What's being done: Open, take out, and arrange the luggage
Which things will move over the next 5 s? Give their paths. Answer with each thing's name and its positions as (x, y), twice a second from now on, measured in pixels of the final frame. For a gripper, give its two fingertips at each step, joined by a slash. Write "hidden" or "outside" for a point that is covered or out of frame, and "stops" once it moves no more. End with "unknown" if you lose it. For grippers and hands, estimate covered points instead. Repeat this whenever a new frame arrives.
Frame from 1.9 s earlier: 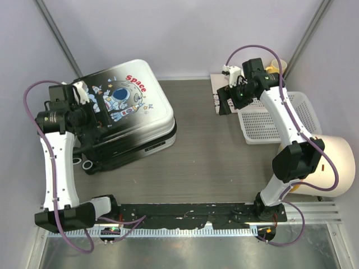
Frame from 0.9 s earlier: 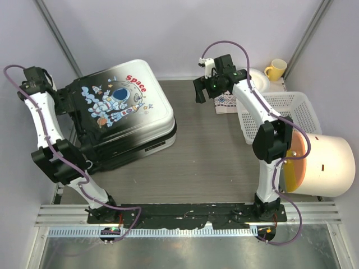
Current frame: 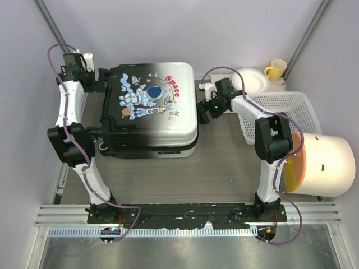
black and white space suitcase: (150, 110) (149, 112) (136, 116) (134, 117) (134, 117) (133, 119) (131, 122) (133, 127) (134, 128) (133, 126) (133, 124)
robot's left gripper: (87, 91)/(105, 90) (78, 107)/(97, 103) (68, 134)/(85, 124) (68, 137)/(82, 125) (72, 137)/(85, 124) (77, 109)/(90, 99) (88, 85)/(104, 79) (99, 84)/(112, 80) (77, 124)/(92, 117) (89, 99)/(100, 95) (99, 77)/(115, 75)
robot's right gripper: (200, 122)/(212, 114) (199, 127)/(210, 118) (175, 140)/(183, 128) (195, 78)/(212, 74) (184, 91)/(196, 90) (190, 109)/(201, 105) (187, 135)/(197, 127) (190, 141)/(198, 130) (198, 139)/(205, 131) (195, 158)/(198, 152) (179, 166)/(182, 161)

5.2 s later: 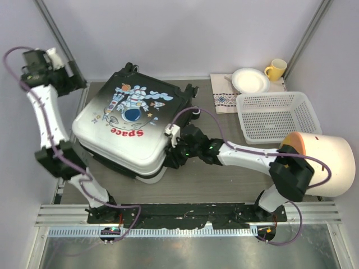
black and white space suitcase: (132, 123) (127, 117) (127, 117) (127, 117) (127, 117) (141, 109) stops
robot's left gripper: (72, 91)/(89, 84) (80, 131)/(95, 121) (80, 133)/(91, 120) (83, 136)/(93, 122) (85, 135)/(94, 122) (91, 114)/(102, 104) (84, 112)/(96, 102) (102, 109)/(114, 102) (101, 109)/(114, 103) (101, 109)/(114, 102) (100, 112)/(112, 104)
robot's right gripper: (165, 163)/(169, 157) (179, 128)/(186, 121) (195, 83)/(206, 80) (179, 70)/(188, 68) (174, 84)/(178, 81) (191, 93)/(197, 89) (202, 112)/(208, 108) (189, 135)/(194, 131) (186, 133)/(190, 129) (184, 129)/(187, 127) (186, 128)/(186, 128)

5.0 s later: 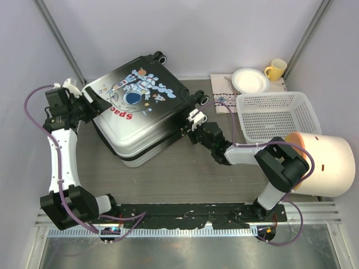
black and white space suitcase: (141, 109) (141, 109) (141, 109) (141, 109) (141, 108) (141, 103) (140, 99) (139, 97) (138, 95) (139, 97) (140, 101)
robot's left gripper: (99, 112)/(110, 104) (92, 142)/(100, 129) (94, 145)/(98, 137) (99, 145)/(104, 137) (104, 141)/(105, 140) (102, 136)/(103, 136) (100, 123)/(101, 123) (100, 120)/(100, 120) (90, 122)/(100, 114) (72, 109)/(88, 99) (81, 122)/(93, 111)
robot's right gripper: (186, 128)/(186, 128) (193, 124)/(193, 124) (192, 125)/(192, 125) (192, 125)/(192, 125) (193, 124)/(193, 124) (199, 115)/(199, 115) (193, 103)/(193, 103) (188, 95)/(190, 92) (199, 92)/(205, 89) (190, 105)/(195, 104) (186, 115)/(188, 114)

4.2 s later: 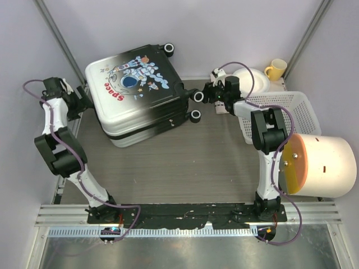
black and white space suitcase: (138, 95) (139, 99) (140, 103) (141, 107) (143, 108) (144, 108) (142, 110) (145, 100) stops
robot's left gripper: (81, 116)/(95, 106) (73, 116)/(86, 105) (89, 121)/(99, 112) (91, 122)/(100, 115) (93, 131)/(103, 122) (107, 142)/(111, 136) (112, 139)/(113, 134) (100, 113)/(104, 106) (103, 109)/(111, 103) (106, 110)/(114, 103) (117, 100)/(128, 98)
robot's right gripper: (196, 96)/(202, 94) (186, 109)/(190, 108) (186, 126)/(188, 125) (187, 138)/(190, 138) (192, 124)/(197, 123) (193, 127)/(196, 127) (187, 135)/(190, 135) (190, 142)/(194, 141) (185, 142)/(190, 137) (174, 138)/(178, 132) (176, 133)/(176, 133)

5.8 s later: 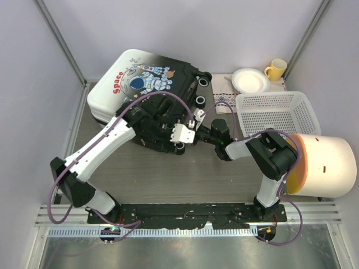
black and white space suitcase: (145, 100) (145, 100) (145, 101) (145, 104) (145, 105) (144, 105) (141, 104) (139, 109) stops
robot's left gripper: (174, 129)/(169, 149) (181, 129)/(174, 147) (177, 130)/(173, 140) (168, 140)/(163, 150) (165, 142)/(160, 152) (165, 138)/(160, 148) (163, 140)/(158, 150) (151, 147)/(144, 162) (155, 145)/(160, 167) (115, 132)/(129, 122) (95, 146)/(105, 130)
robot's right gripper: (178, 133)/(178, 132) (178, 133)/(178, 132) (180, 133)/(180, 132) (183, 130)/(183, 130) (205, 102)/(206, 102) (200, 92)/(200, 92) (202, 95)/(208, 89) (207, 109)/(215, 100) (208, 106)/(218, 96) (201, 105)/(210, 96) (194, 111)/(202, 100)

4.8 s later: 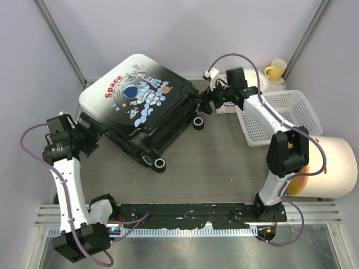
black and white space suitcase: (139, 109) (144, 106) (153, 98) (159, 93) (159, 93) (159, 93) (159, 93) (159, 93) (159, 93) (158, 93) (156, 92)
robot's left gripper: (98, 144)/(108, 128) (95, 136)/(102, 125) (99, 100)/(110, 91) (100, 98)/(117, 92) (105, 107)/(121, 99) (106, 109)/(122, 101) (105, 112)/(121, 105) (115, 124)/(132, 122) (110, 125)/(127, 124) (114, 126)/(124, 125) (107, 123)/(117, 122)
robot's right gripper: (198, 109)/(208, 99) (194, 108)/(200, 100) (188, 129)/(200, 121) (206, 125)/(219, 120) (203, 130)/(212, 126) (196, 128)/(204, 123) (199, 124)/(199, 124) (198, 125)/(199, 124) (198, 125)/(199, 125) (201, 124)/(202, 123) (205, 113)/(206, 112)

